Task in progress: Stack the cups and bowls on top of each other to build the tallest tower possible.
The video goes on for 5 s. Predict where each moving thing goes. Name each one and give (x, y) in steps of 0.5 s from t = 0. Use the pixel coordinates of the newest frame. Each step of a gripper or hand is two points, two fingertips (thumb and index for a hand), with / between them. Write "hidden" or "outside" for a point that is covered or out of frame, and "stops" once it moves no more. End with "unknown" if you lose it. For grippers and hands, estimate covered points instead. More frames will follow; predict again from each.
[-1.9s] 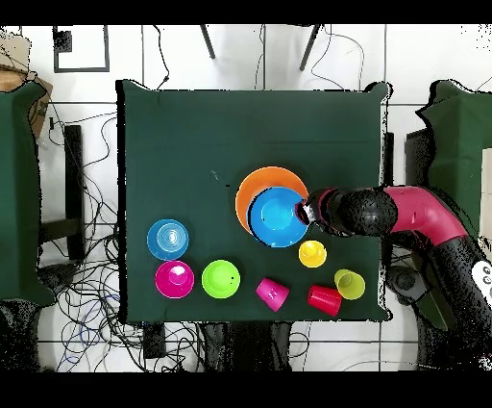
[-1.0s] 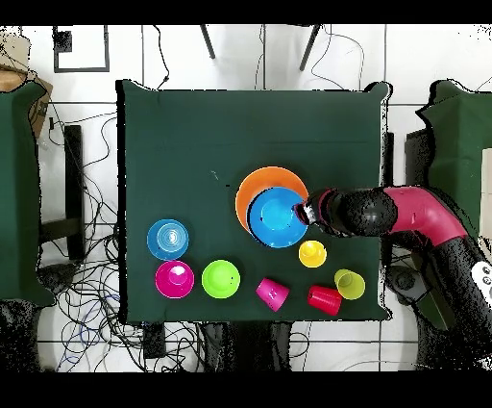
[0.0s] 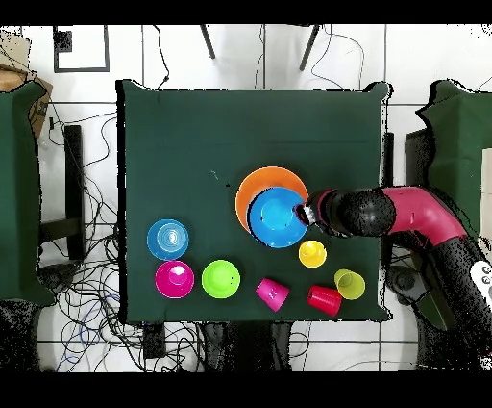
gripper: (297, 207)/(310, 201) (298, 207)/(311, 200) (302, 204)/(316, 198) (307, 202)/(320, 195) (307, 198)/(321, 191) (307, 197)/(322, 190) (294, 195)/(309, 187) (268, 193)/(283, 184) (248, 189)/(263, 180) (260, 189)/(277, 181) (268, 182)/(285, 173)

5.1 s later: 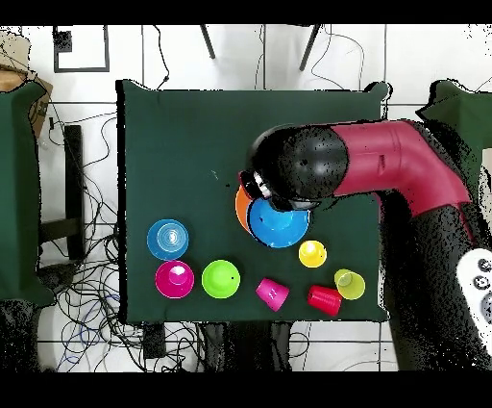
gripper: (265, 181)/(283, 172) (250, 182)/(268, 173) (250, 183)/(268, 174) (256, 182)/(274, 174) (266, 180)/(284, 172) (275, 168)/(293, 162) (275, 166)/(293, 161) (269, 165)/(286, 160) (277, 170)/(294, 165) (292, 182)/(309, 176) (292, 201)/(308, 196)

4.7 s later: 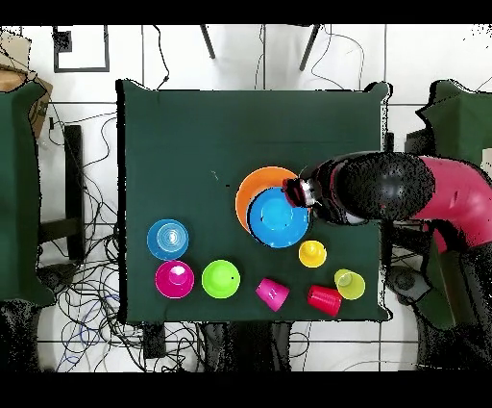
gripper: (293, 190)/(311, 184) (291, 210)/(307, 205) (295, 233)/(311, 227) (301, 250)/(316, 244) (305, 261)/(320, 255) (306, 264)/(320, 258) (305, 266)/(319, 260) (307, 263)/(321, 257) (312, 260)/(326, 253) (321, 256)/(335, 248) (327, 248)/(342, 240)

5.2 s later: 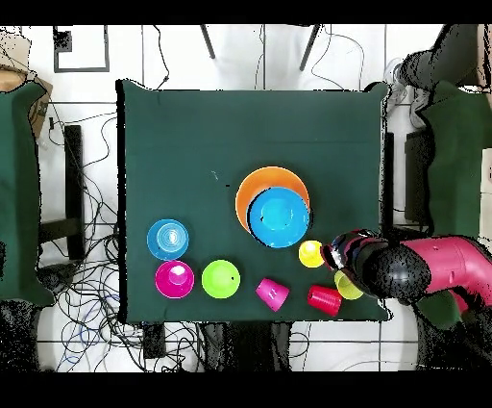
large blue bowl: (278, 217) (278, 217) (278, 217) (278, 217) (278, 217) (279, 218) (280, 222) (272, 231) (255, 217) stops
human hand: outside (490, 145)/(487, 156) (490, 142)/(484, 153) (489, 137)/(483, 148) (490, 133)/(486, 144) (490, 129)/(486, 141) (490, 130)/(485, 143) (490, 131)/(488, 143) (490, 139)/(488, 149) outside outside
gripper: (329, 244)/(343, 237) (321, 240)/(335, 232) (311, 239)/(325, 231) (312, 238)/(326, 229) (313, 234)/(326, 226) (309, 233)/(322, 225) (308, 237)/(321, 229) (306, 237)/(318, 230) (314, 233)/(328, 226) (326, 225)/(341, 218) (318, 218)/(333, 209)

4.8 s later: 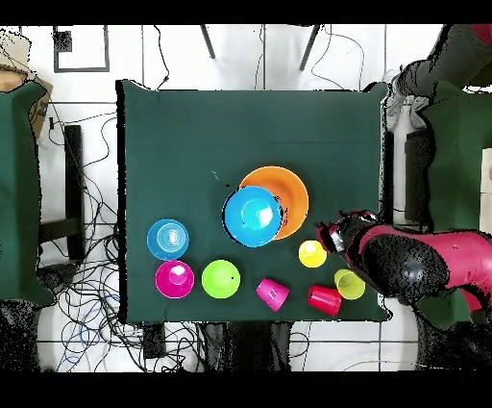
gripper: (323, 222)/(338, 214) (320, 212)/(335, 204) (319, 209)/(335, 201) (286, 211)/(301, 200) (275, 211)/(289, 201) (275, 211)/(289, 201) (271, 218)/(285, 208) (279, 227)/(292, 218) (293, 232)/(307, 224) (298, 235)/(312, 227) (300, 240)/(314, 232)

